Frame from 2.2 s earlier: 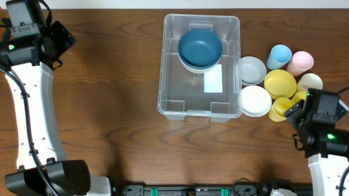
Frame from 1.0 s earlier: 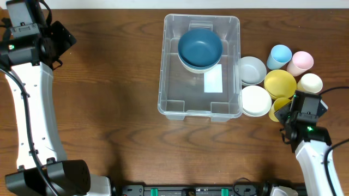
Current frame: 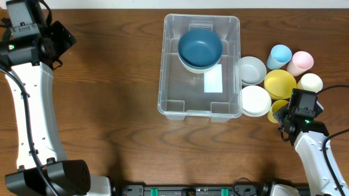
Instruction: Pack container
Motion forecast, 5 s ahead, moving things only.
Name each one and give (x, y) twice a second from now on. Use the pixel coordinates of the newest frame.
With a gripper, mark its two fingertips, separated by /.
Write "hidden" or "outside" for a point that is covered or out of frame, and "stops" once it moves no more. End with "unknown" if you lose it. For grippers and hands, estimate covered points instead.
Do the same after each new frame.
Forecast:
yellow cup: (279, 111) (279, 112) (280, 104) (258, 79) (205, 74) (185, 87) (178, 96) (174, 102) stops
robot's right gripper: (287, 117)/(289, 119) (288, 120)/(288, 120) (294, 109)/(294, 109) (268, 72)/(268, 72) (211, 70)/(211, 70) (192, 81)/(192, 81) (181, 93)/(181, 93) (176, 97)/(184, 93) (183, 89)/(191, 85) (249, 74)/(260, 74) (299, 86)/(308, 90)

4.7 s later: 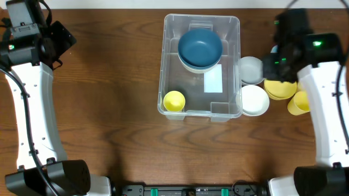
yellow cup: (302, 103) (302, 103) (302, 103) (302, 103) (302, 103) (302, 103) (302, 103) (302, 103) (300, 102) (298, 97) (280, 84)
robot's right gripper: (275, 74)/(285, 75) (300, 95)/(309, 100) (293, 101)/(302, 105) (292, 101)/(301, 105) (292, 101)/(301, 105) (299, 101)/(308, 107) (312, 103)/(320, 110) (311, 101)/(319, 108) (307, 104)/(311, 109) (304, 109)/(304, 109) (291, 84)/(291, 84)

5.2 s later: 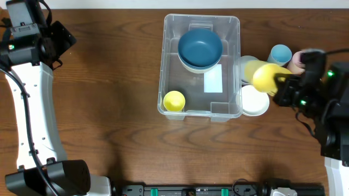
yellow cup: (268, 77) (202, 77) (183, 88) (175, 96) (177, 97) stops
robot's right gripper: (271, 75)/(271, 75) (212, 73)/(212, 73) (188, 81)/(188, 81) (182, 88)/(182, 88) (182, 94)/(187, 91) (187, 87)/(195, 83) (273, 66)/(287, 68) (346, 81)/outside (334, 85)/(345, 94) (328, 81)/(338, 90) (314, 86)/(323, 93)

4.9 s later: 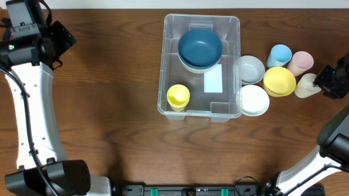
cream white cup: (309, 85) (308, 85) (306, 89) (298, 87) (253, 77) (218, 83) (203, 95) (201, 101) (202, 104) (203, 105) (205, 106)
robot's right gripper: (315, 86)/(325, 93) (312, 90)/(319, 95) (313, 98)/(313, 98) (318, 87)/(318, 87) (264, 69)/(264, 69) (222, 81)/(222, 81) (208, 94)/(208, 94) (210, 100)/(211, 99) (210, 101)/(211, 101) (209, 102)/(213, 101) (207, 104)/(215, 101)

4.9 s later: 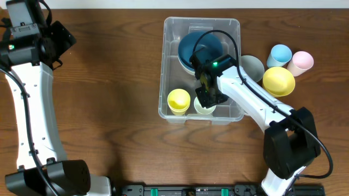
robot's right gripper: (208, 103)/(215, 101) (206, 105)/(217, 101) (206, 105)/(216, 102) (205, 103)/(215, 100) (204, 103)/(213, 99) (204, 98)/(215, 94) (206, 95)/(218, 92) (202, 97)/(214, 94) (228, 75)/(246, 72) (322, 66)/(338, 77) (320, 64)/(332, 75)

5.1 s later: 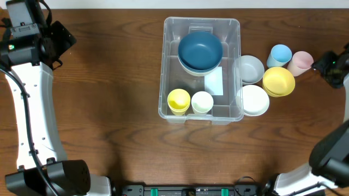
pink cup: (300, 63) (299, 63) (297, 65) (284, 64) (271, 63) (214, 85) (205, 96) (206, 97) (203, 101) stops
robot's right gripper: (316, 64)/(328, 76) (302, 65)/(313, 75) (303, 70)/(305, 72) (318, 76)/(318, 76) (276, 66)/(276, 66) (216, 85)/(216, 85) (215, 94)/(215, 94) (216, 95)/(216, 95) (213, 96)/(219, 95) (223, 80)/(231, 79) (292, 53)/(301, 57)

